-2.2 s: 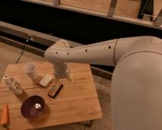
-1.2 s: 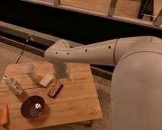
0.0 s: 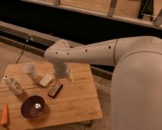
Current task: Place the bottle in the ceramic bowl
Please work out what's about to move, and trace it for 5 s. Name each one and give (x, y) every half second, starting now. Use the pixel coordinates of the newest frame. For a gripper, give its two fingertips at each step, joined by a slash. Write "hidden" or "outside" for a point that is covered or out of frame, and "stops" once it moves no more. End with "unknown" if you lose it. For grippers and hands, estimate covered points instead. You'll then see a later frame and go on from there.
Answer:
robot's right gripper: (56, 86)/(72, 84) (56, 86)/(72, 84) (48, 83)/(64, 78) (33, 79)/(48, 71) (19, 75)/(34, 65) (10, 74)/(26, 63) (3, 79)/(19, 67) outside/(13, 70) outside/(9, 71) outside/(9, 72) outside/(10, 73)

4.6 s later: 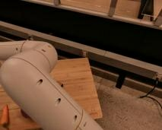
white plastic bottle: hidden hidden hidden hidden hidden hidden (18, 78) (19, 79) (22, 81) (25, 86) (27, 91)
robot's right gripper: outside/(9, 72) outside/(10, 74) (0, 86)/(11, 76) (5, 82)/(9, 79) (5, 76)/(6, 75) (5, 73)/(6, 72) (10, 73)/(11, 72) (14, 75)/(15, 74) (16, 77)/(17, 76) (19, 83)/(20, 82) (20, 88)/(21, 87)

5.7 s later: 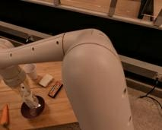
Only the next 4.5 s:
white plastic bottle: (30, 98) (30, 103) (30, 104) (30, 104) (32, 103) (31, 102) (31, 103) stops
robot's right gripper: (24, 93)/(25, 92) (24, 97)/(25, 96) (24, 99)/(25, 98) (25, 100)/(26, 98) (23, 103)/(30, 94) (17, 108)/(33, 89) (17, 108)/(33, 89) (17, 105)/(34, 86) (21, 95)/(39, 80) (29, 88)/(47, 76)

